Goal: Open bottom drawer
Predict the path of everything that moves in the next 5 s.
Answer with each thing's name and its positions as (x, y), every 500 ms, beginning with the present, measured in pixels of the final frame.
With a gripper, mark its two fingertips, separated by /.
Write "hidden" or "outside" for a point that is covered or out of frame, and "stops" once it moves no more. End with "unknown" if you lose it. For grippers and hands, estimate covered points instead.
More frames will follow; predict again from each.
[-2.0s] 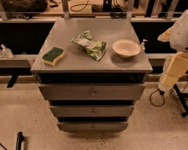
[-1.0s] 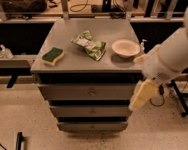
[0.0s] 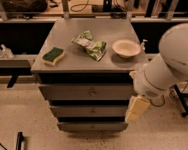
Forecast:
white robot gripper with yellow fingers: (130, 74)/(127, 121) (142, 86)/(136, 129) (154, 93)/(143, 136) (142, 96)/(135, 138) (120, 105)/(121, 146) (113, 110)/(117, 149) (110, 112)/(116, 149) (114, 116)/(120, 149) (117, 119)/(124, 149) (117, 120)/(123, 149) (115, 122)/(122, 149)

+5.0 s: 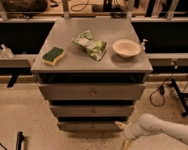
gray drawer with small knob: (93, 124) (93, 124) (93, 124) (93, 124) (93, 124) (93, 124) (93, 124) (93, 125) (93, 127) stops
white robot gripper with yellow fingers: (115, 122)/(122, 149) (115, 125)/(122, 149) (115, 124)/(121, 149) (115, 122)/(120, 147) (115, 119)/(119, 145) (114, 119)/(116, 141) (113, 119)/(113, 138) (112, 122)/(112, 133) (112, 126)/(113, 130) (112, 127)/(113, 132) (112, 127)/(113, 132)

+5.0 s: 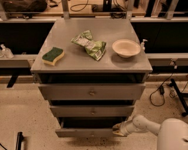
gray drawer with small knob: (93, 128) (93, 128) (93, 128) (93, 128) (93, 128) (93, 129) (93, 131) stops
white robot gripper with yellow fingers: (112, 127)/(113, 132) (113, 123)/(114, 141) (113, 120)/(115, 145) (112, 122)/(115, 145) (111, 126)/(113, 142) (110, 130)/(111, 140) (110, 134)/(111, 140) (110, 136)/(111, 141) (110, 136)/(111, 141) (110, 132)/(114, 146) (110, 128)/(118, 149)

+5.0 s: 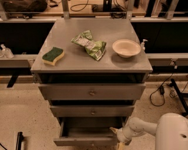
white robot gripper with yellow fingers: (110, 128)/(118, 149) (113, 128)/(120, 149) (115, 126)/(117, 146) (113, 127)/(113, 133) (112, 128)/(112, 130) (110, 129)/(111, 130) (108, 128)/(109, 129) (107, 128)/(107, 130) (107, 131)/(107, 132) (107, 133)/(108, 135) (108, 135)/(108, 137)

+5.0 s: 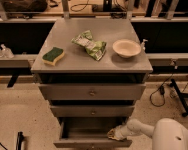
white robot gripper with yellow fingers: (108, 135)/(108, 137) (108, 136)/(108, 138) (105, 136)/(105, 138) (103, 135)/(104, 137) (102, 134)/(102, 135) (103, 132)/(103, 134) (102, 132)/(102, 133) (102, 131)/(102, 133) (102, 133)/(102, 134) (102, 135)/(103, 137) (103, 137)/(103, 138)

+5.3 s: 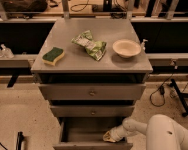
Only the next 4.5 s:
white robot gripper with yellow fingers: (103, 138)/(104, 140) (103, 141)/(104, 143) (103, 145)/(104, 147) (102, 142)/(103, 144) (101, 137)/(102, 139) (101, 136)/(102, 139) (102, 138)/(102, 140) (102, 140)/(103, 142) (102, 142)/(103, 144) (101, 143)/(102, 145)

